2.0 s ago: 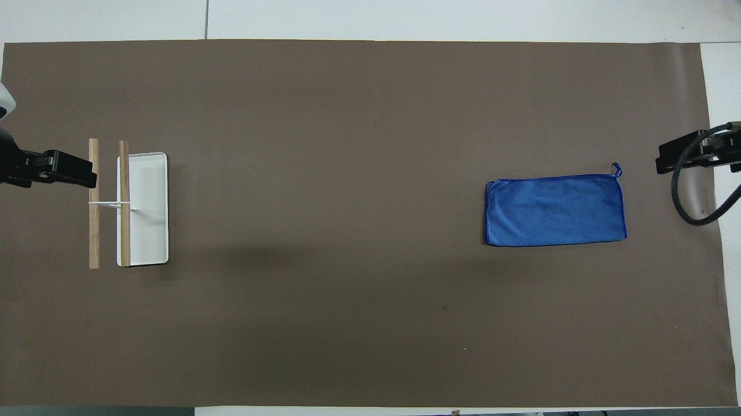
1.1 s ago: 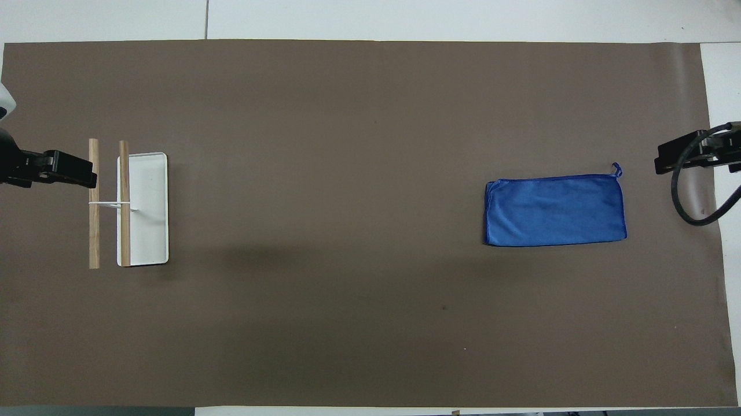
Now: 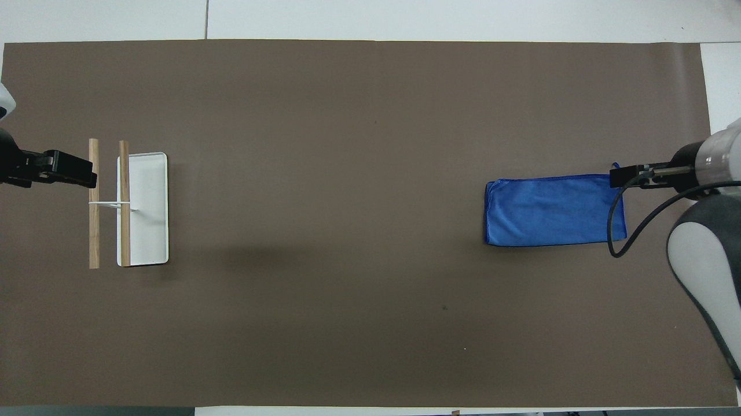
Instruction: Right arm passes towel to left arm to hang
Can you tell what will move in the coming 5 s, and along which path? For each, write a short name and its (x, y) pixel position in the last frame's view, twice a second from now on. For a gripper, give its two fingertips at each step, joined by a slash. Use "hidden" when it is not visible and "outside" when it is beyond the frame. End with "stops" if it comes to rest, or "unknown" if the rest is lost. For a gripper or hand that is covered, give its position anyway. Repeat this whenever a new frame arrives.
blue towel: (556, 210) (556, 210) (556, 210) (556, 210) (554, 210) (555, 208) (558, 202) (495, 191) (388, 179) (313, 170) (272, 175)
robot's left gripper: (90, 180)/(29, 181) (90, 180)/(29, 181) (90, 180)/(29, 181) (90, 180)/(29, 181) (90, 180)/(29, 181) (90, 180)/(29, 181) (90, 181)/(29, 181) (95, 180)/(34, 181) (155, 175)/(103, 189) (242, 185)/(201, 215) (248, 185)/(222, 234)
robot's right gripper: (668, 179)/(613, 181) (607, 191)/(563, 194) (608, 200)/(568, 206) (598, 203)/(559, 208) (584, 205)/(561, 209) (574, 201)/(572, 202) (585, 196)/(583, 196) (503, 183)/(501, 182) (394, 167)/(393, 166) (284, 159)/(282, 157) (271, 162)/(270, 160)

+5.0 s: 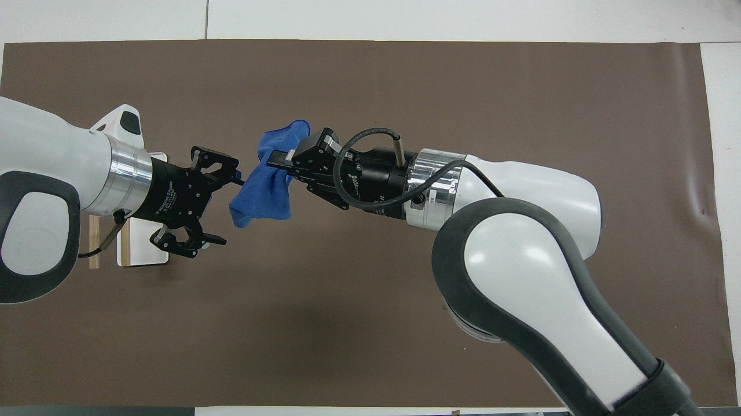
blue towel: (270, 176) (268, 177) (269, 176) (265, 177) (264, 178) (278, 178) (222, 186) (201, 197) (167, 196) (134, 188) (107, 185)
robot's left gripper: (247, 185)/(222, 235) (239, 177)/(237, 232) (243, 173)/(249, 225) (251, 190)/(252, 196) (248, 190)/(248, 191) (236, 185)/(236, 186) (197, 170)/(197, 171) (172, 171)/(171, 171) (136, 165)/(135, 165) (80, 155)/(79, 155) (29, 152)/(28, 152)
robot's right gripper: (272, 162)/(270, 160) (270, 163)/(269, 161) (270, 162)/(269, 160) (265, 167)/(264, 164) (266, 166)/(264, 164) (340, 146)/(324, 126) (483, 143)/(449, 122) (608, 163)/(558, 160) (729, 189)/(663, 178) outside/(674, 181) (732, 194)/(664, 182)

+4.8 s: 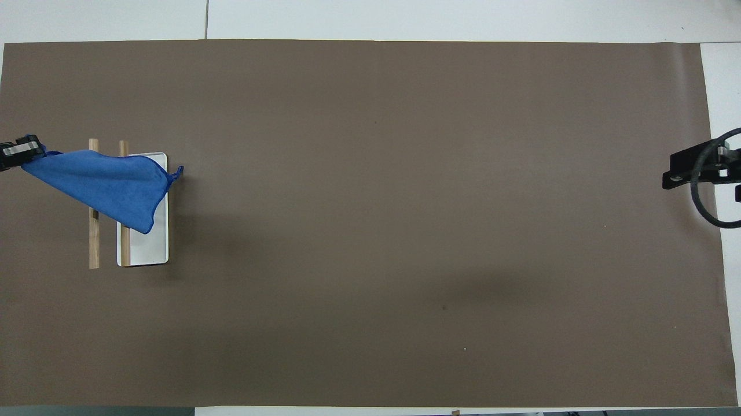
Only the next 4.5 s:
blue towel: (109, 185) (104, 185) (100, 187) (122, 189) stops
robot's left gripper: (37, 151)/(37, 151) (13, 155)/(13, 155) (4, 159)/(3, 159) (21, 159)/outside (22, 170)/outside (75, 178)/(18, 190) (112, 182)/(53, 189) (121, 188)/(64, 196) (118, 195)/(61, 205) (111, 195)/(53, 204)
robot's right gripper: (737, 194)/(669, 182) (726, 193)/(657, 183) (727, 179)/(659, 173) stops

